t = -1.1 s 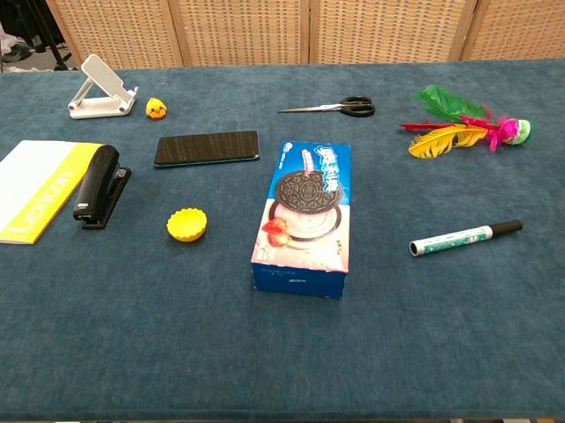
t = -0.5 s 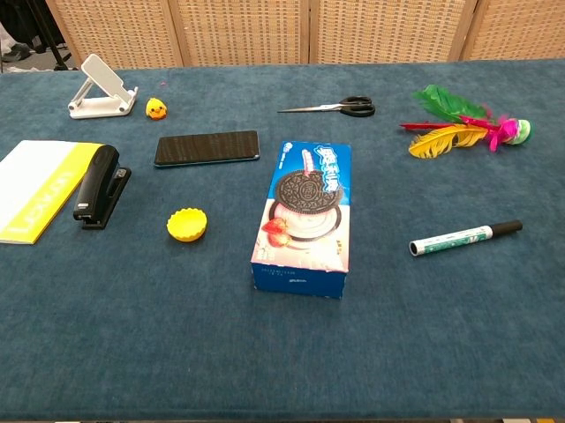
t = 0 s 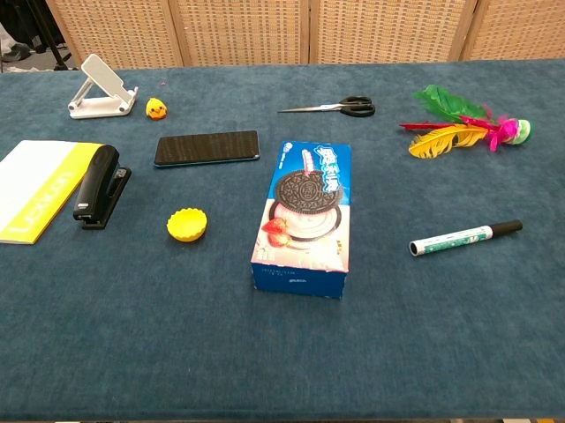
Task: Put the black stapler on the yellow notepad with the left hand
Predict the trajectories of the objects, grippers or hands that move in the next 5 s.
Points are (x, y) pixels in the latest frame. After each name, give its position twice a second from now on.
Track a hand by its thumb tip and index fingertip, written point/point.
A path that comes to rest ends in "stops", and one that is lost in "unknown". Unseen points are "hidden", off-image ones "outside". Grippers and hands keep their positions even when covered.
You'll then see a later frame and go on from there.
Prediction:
black stapler: (102, 187) (102, 187) (102, 187) (102, 187) (101, 187) (99, 187) (88, 185) (65, 171) (11, 137) (0, 149) (0, 169)
left robot hand: outside outside (31, 169)/(106, 123) (55, 182)/(128, 138) (72, 192)/(133, 158) (72, 195)/(119, 174) (68, 191)/(97, 183) (53, 175)/(77, 169) (3, 139)/(28, 134) outside outside

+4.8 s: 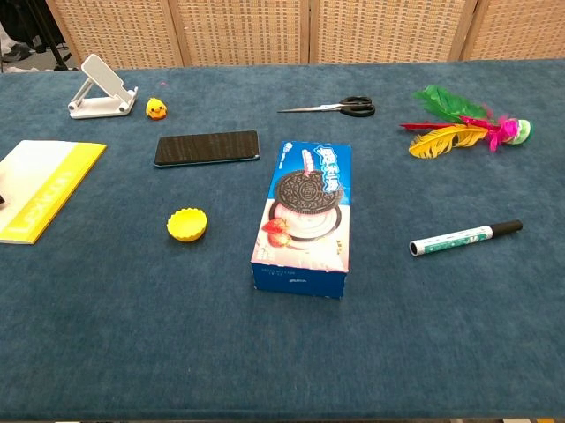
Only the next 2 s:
left robot hand: outside (0, 173)/(4, 153) (0, 159)/(19, 109) outside outside

